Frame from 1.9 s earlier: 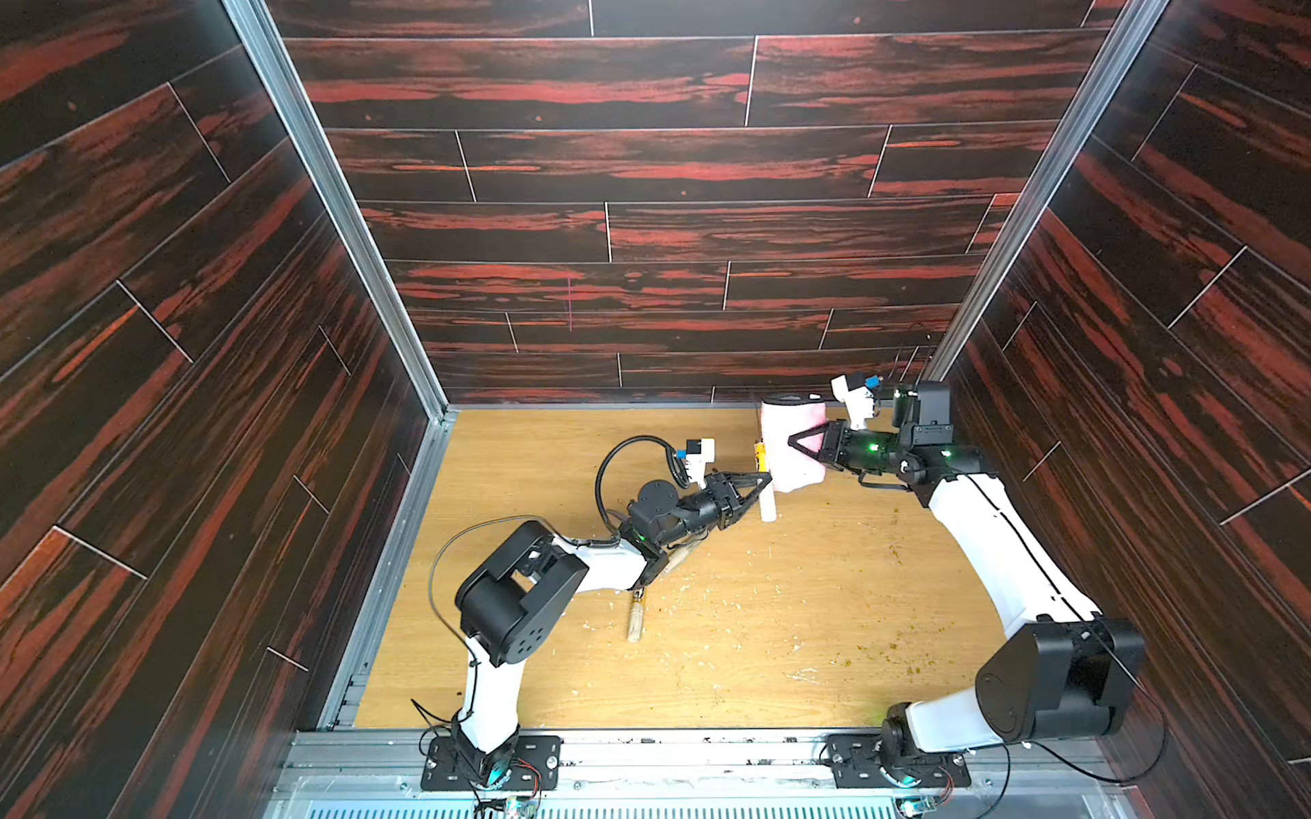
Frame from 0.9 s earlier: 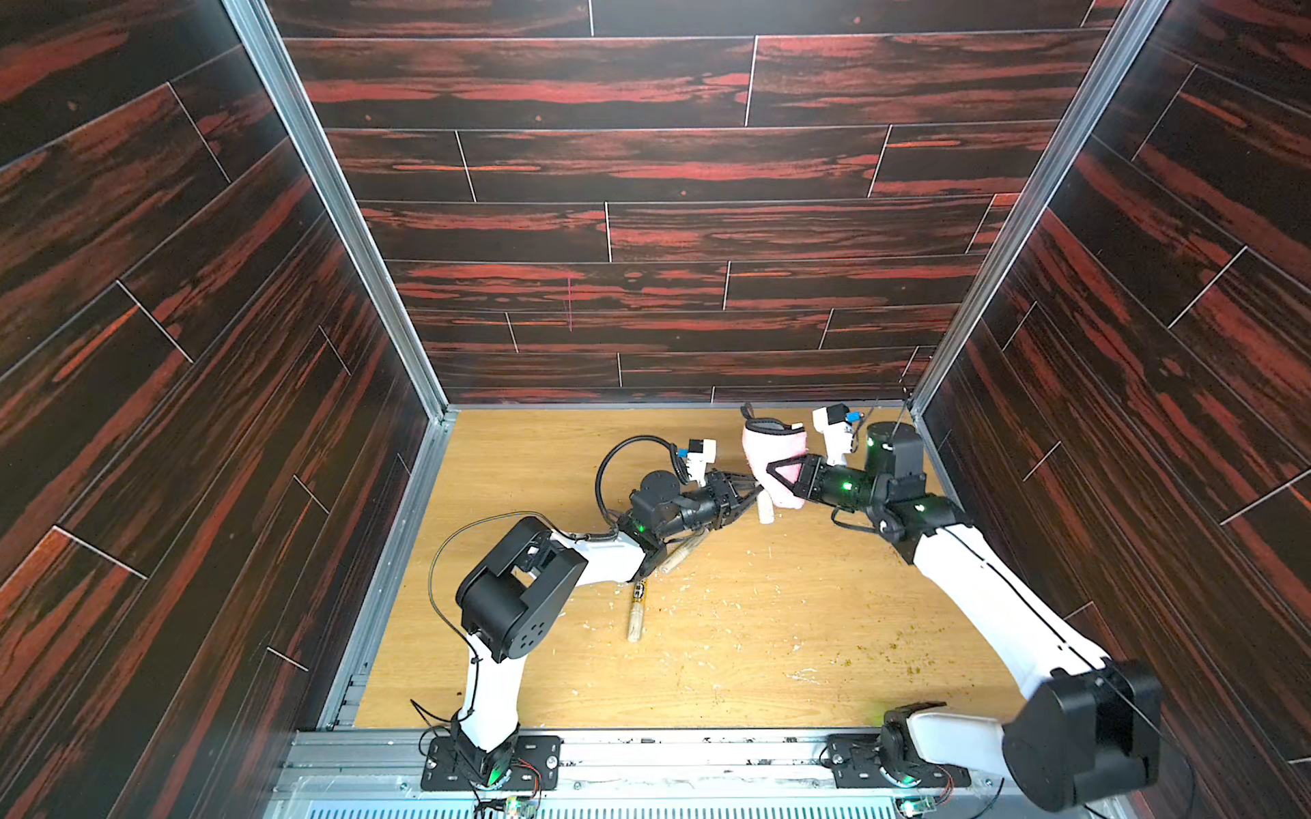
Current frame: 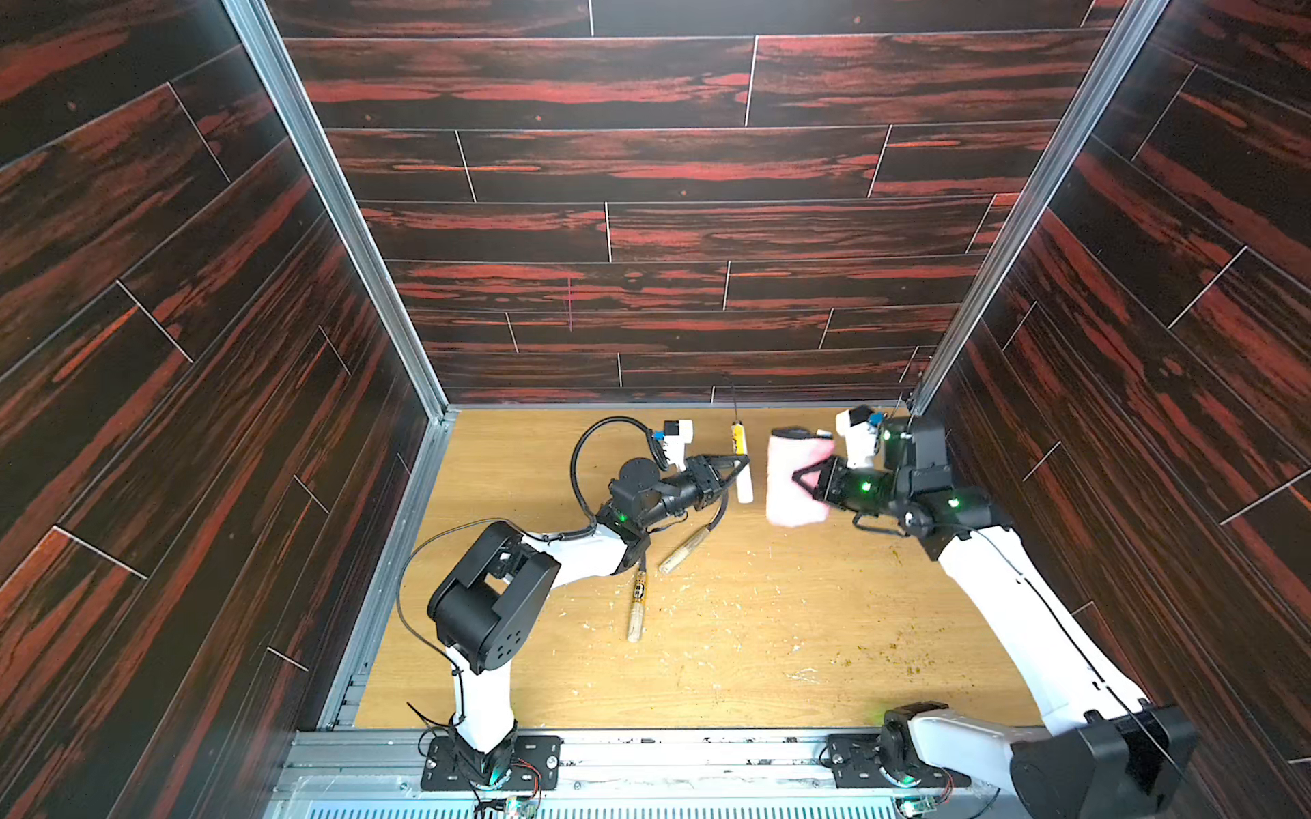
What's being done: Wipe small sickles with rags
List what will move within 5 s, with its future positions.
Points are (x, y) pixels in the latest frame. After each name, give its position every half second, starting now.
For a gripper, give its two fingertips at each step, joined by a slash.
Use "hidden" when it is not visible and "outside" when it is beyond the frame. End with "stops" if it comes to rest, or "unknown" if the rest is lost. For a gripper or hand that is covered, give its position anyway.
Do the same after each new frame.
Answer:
small sickle with pale handle and yellow label: (740, 450) (778, 473) (768, 455) (756, 436) (740, 446) (735, 477) (729, 516) (724, 531) (726, 530) (738, 519) (754, 514)
pink and black rag: (799, 477) (789, 455) (789, 475) (770, 500) (786, 505) (788, 516) (783, 543) (787, 566) (794, 578) stops
left gripper: (750, 459)/(746, 467) (789, 485)/(785, 491) (778, 471)/(774, 479) (760, 452)/(756, 461) (748, 464)/(744, 472) (742, 497)/(736, 507) (733, 538)/(722, 546) (726, 554)/(714, 560) (728, 553)/(716, 559) (743, 544)/(731, 550) (760, 538)/(748, 545)
right gripper: (793, 475)/(795, 479) (783, 450)/(785, 459) (778, 471)/(780, 475) (756, 493)/(758, 498) (775, 501)/(777, 505) (779, 511)/(781, 515) (775, 536)/(778, 540) (780, 557)/(785, 562) (786, 562)/(794, 569) (780, 534)/(796, 548) (756, 504)/(770, 522)

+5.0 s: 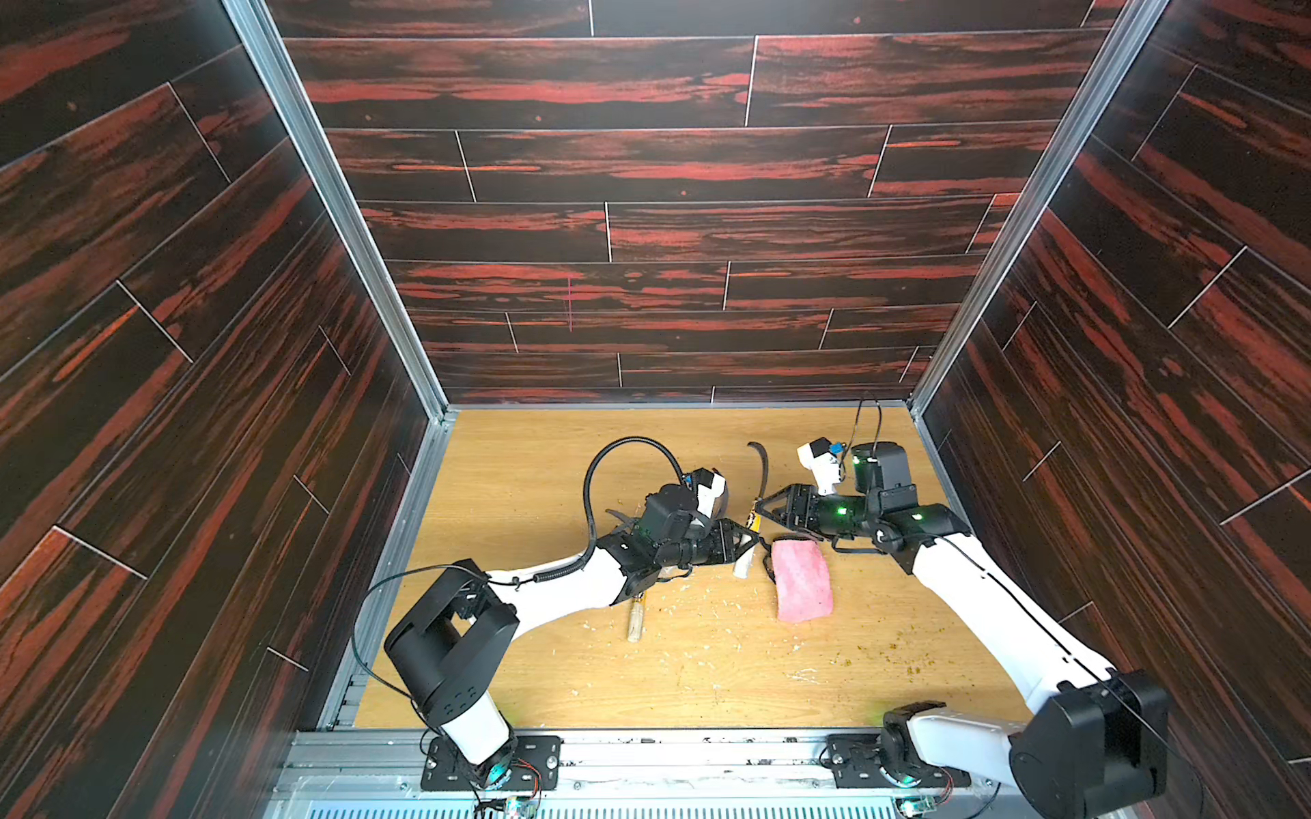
small sickle with pale handle and yellow label: (754, 514) (758, 510) (758, 507) (757, 503) (756, 503) (727, 503) (703, 503) (712, 506) (726, 509) (734, 507) (743, 504)
pink and black rag: (799, 579) (799, 579) (799, 579) (799, 579) (799, 579) (799, 579) (799, 579) (798, 577) (791, 563) (787, 519) (777, 477)
left gripper: (760, 538)/(748, 545) (762, 534)/(752, 543) (765, 537)/(755, 544) (770, 540)/(756, 547) (772, 542)/(756, 550) (745, 539)/(730, 546) (724, 538)/(710, 545) (732, 543)/(721, 551) (747, 546)/(741, 552) (757, 540)/(753, 548) (769, 536)/(765, 543)
right gripper: (756, 504)/(770, 522) (748, 510)/(762, 526) (746, 511)/(761, 528) (743, 508)/(754, 523) (742, 502)/(755, 519) (762, 516)/(775, 533) (780, 542)/(795, 558) (778, 563)/(798, 576) (778, 551)/(787, 559) (781, 519)/(784, 525) (772, 485)/(774, 491)

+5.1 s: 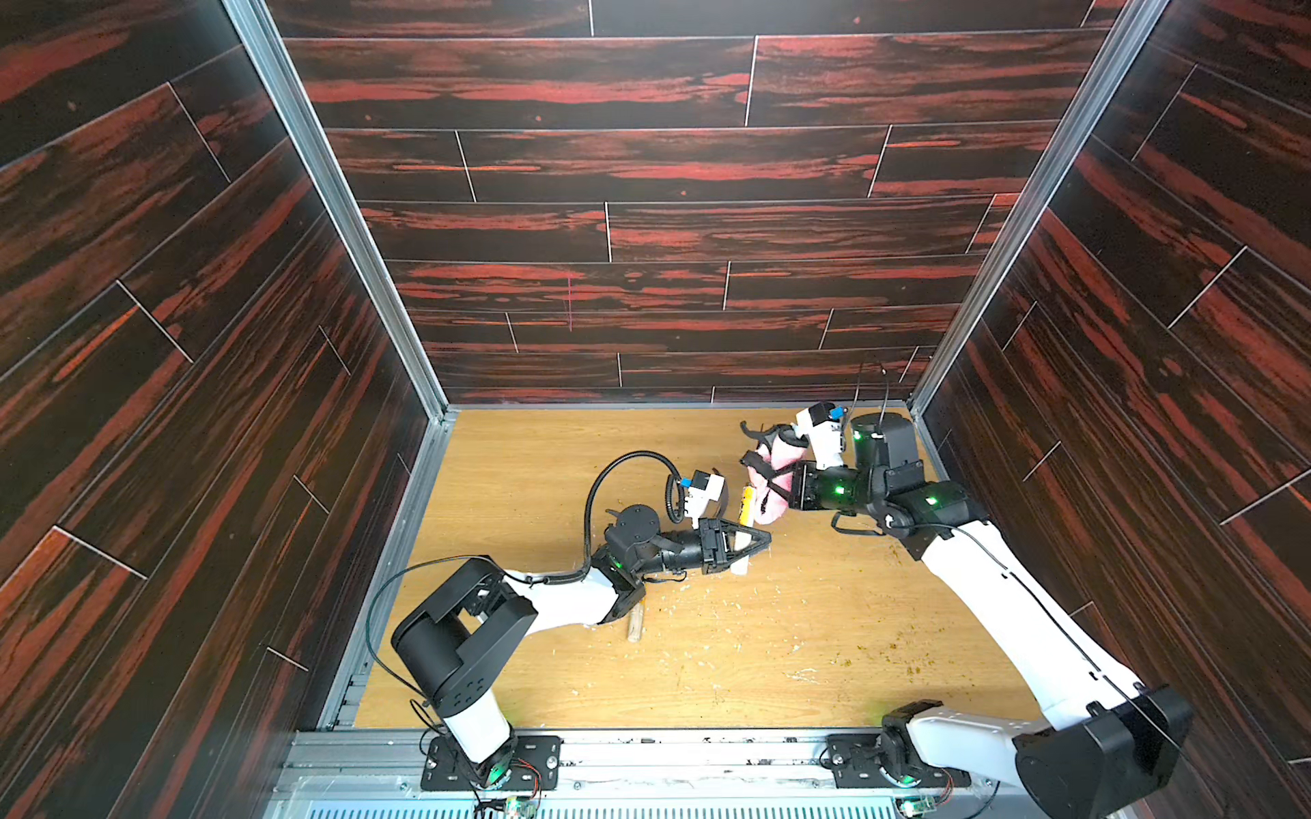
small sickle with pale handle and yellow label: (746, 504) (750, 498) (748, 504) (754, 530) (748, 528) (742, 526) (740, 529) (740, 533) (740, 536) (732, 519) (734, 511)
pink and black rag: (774, 471) (764, 457) (760, 438) (779, 432) (797, 442) (770, 459) (756, 462) (760, 458) (764, 455) (781, 451) (756, 443)
left gripper: (772, 536)/(768, 543) (778, 526)/(776, 534) (776, 534)/(774, 541) (776, 568)/(773, 573) (770, 566)/(766, 572) (764, 561)/(760, 567) (762, 565)/(758, 570) (762, 571)/(758, 576) (762, 577)/(758, 581) (759, 554)/(756, 560) (764, 546)/(760, 552)
right gripper: (768, 479)/(770, 485) (758, 471)/(760, 477) (750, 444)/(752, 450) (772, 437)/(774, 443) (794, 451)/(796, 457) (766, 468)/(768, 474) (752, 470)/(754, 476) (756, 464)/(758, 470) (760, 459)/(762, 465) (777, 457)/(779, 464) (753, 448)/(755, 454)

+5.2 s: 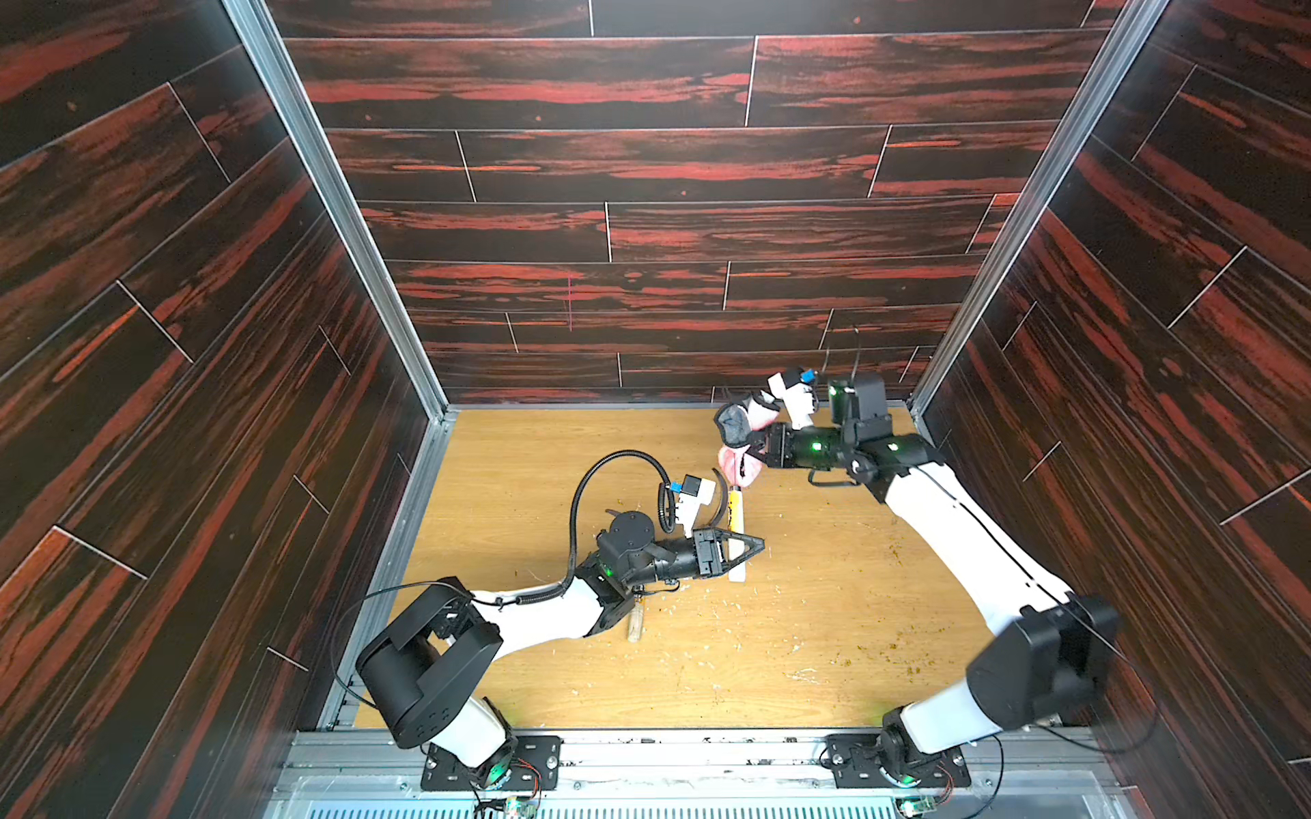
small sickle with pale handle and yellow label: (735, 508) (733, 512) (752, 532) (744, 524) (735, 518) (731, 512) (729, 514) (725, 518) (721, 522) stops
pink and black rag: (746, 440) (737, 426) (744, 432) (776, 467) (756, 463) (744, 446) (742, 426) (753, 436) (765, 446) (764, 461) (744, 482)
left gripper: (766, 543)/(762, 549) (762, 547)/(760, 553) (776, 575)/(772, 579) (768, 561)/(766, 567) (764, 551)/(762, 557) (760, 547)/(758, 553) (756, 551)/(754, 557) (745, 562)/(739, 566) (734, 573)/(724, 576) (725, 579)/(713, 581) (720, 579)/(707, 579)
right gripper: (744, 444)/(746, 450) (735, 430)/(737, 436) (742, 436)/(744, 442) (772, 473)/(774, 479) (752, 473)/(754, 479) (744, 455)/(746, 461) (740, 430)/(742, 436) (751, 441)/(753, 447) (763, 452)/(765, 458) (762, 466)/(764, 472) (742, 484)/(744, 491)

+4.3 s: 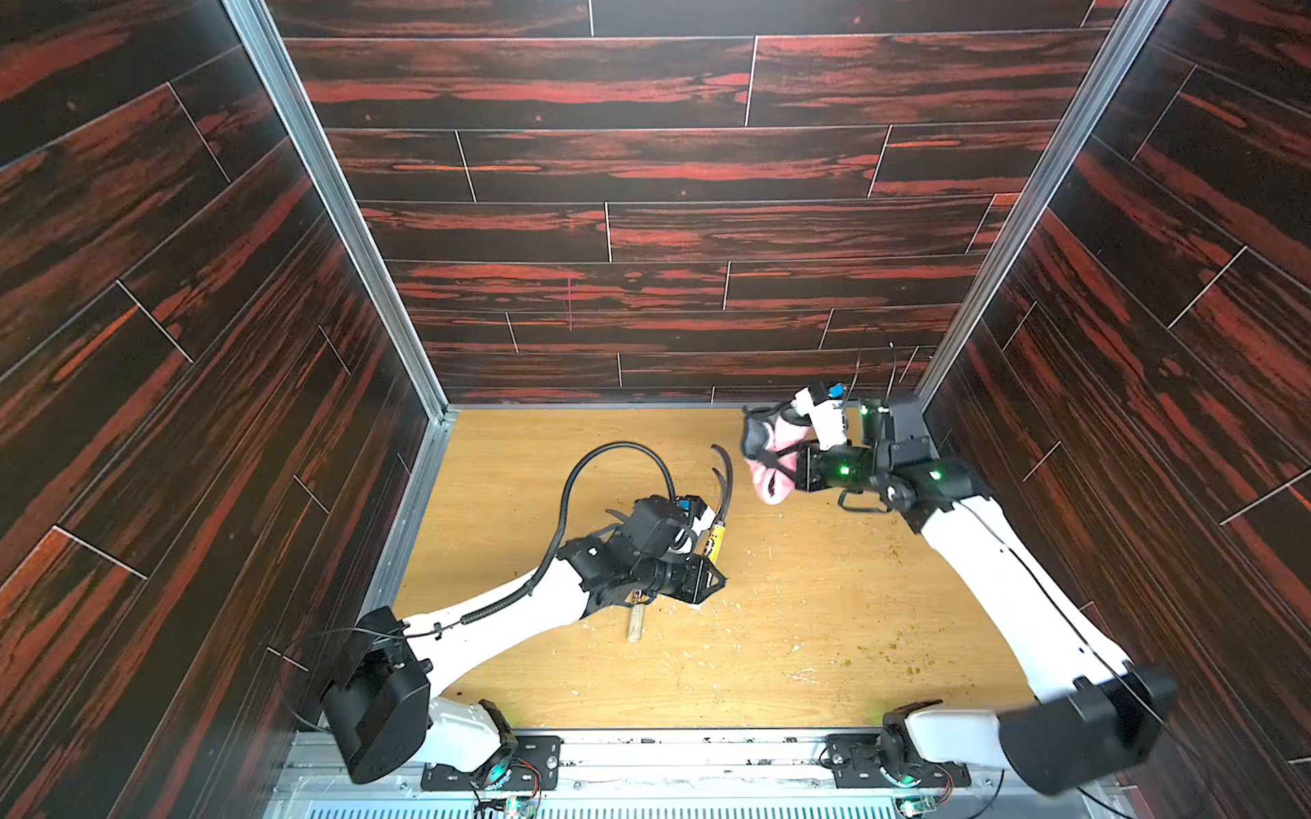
small sickle with pale handle and yellow label: (719, 524) (716, 529) (714, 533) (720, 525) (723, 523) (721, 530) (717, 538) (719, 561) (740, 573) (762, 561) (776, 559)
pink and black rag: (772, 452) (752, 474) (732, 495) (742, 492) (761, 474) (748, 479) (721, 498) (731, 484) (737, 468) (765, 460) (805, 482)
left gripper: (727, 579)/(715, 581) (722, 579)/(710, 580) (717, 579)/(704, 578) (715, 574)/(703, 572) (718, 574)/(705, 571) (717, 577)/(705, 573) (715, 579)/(703, 575) (717, 607)/(704, 601) (730, 632)/(718, 626) (740, 629)/(728, 622) (766, 628)/(754, 622)
right gripper: (770, 459)/(772, 465) (750, 477)/(752, 483) (730, 495)/(732, 502) (738, 491)/(740, 497) (758, 476)/(760, 482) (747, 482)/(749, 488) (721, 498)/(723, 504) (730, 482)/(732, 488) (736, 469)/(738, 475) (765, 460)/(767, 466) (802, 480)/(804, 486)

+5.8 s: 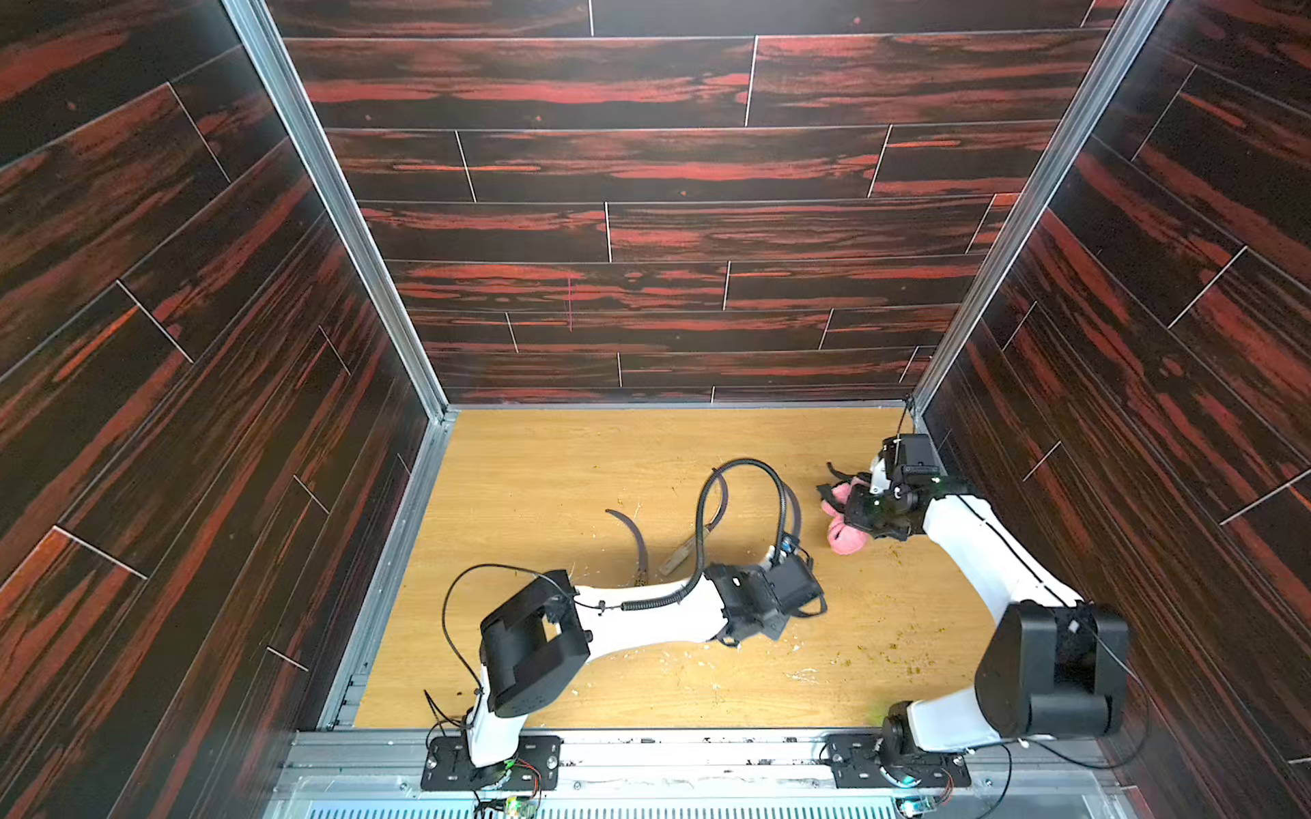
pink and black rag: (846, 514) (849, 532) (850, 536) (846, 539) stops
left gripper: (785, 608)/(772, 604) (778, 602)/(766, 598) (774, 597)/(762, 593) (776, 596)/(761, 592) (778, 595)/(758, 589) (780, 592)/(756, 584) (757, 572)/(733, 562) (717, 545)/(696, 534) (693, 549)/(675, 534) (688, 556)/(672, 542) (686, 559)/(672, 545)
right gripper: (842, 512)/(844, 518) (844, 528)/(846, 534) (844, 532)/(846, 538) (840, 534)/(843, 541) stops

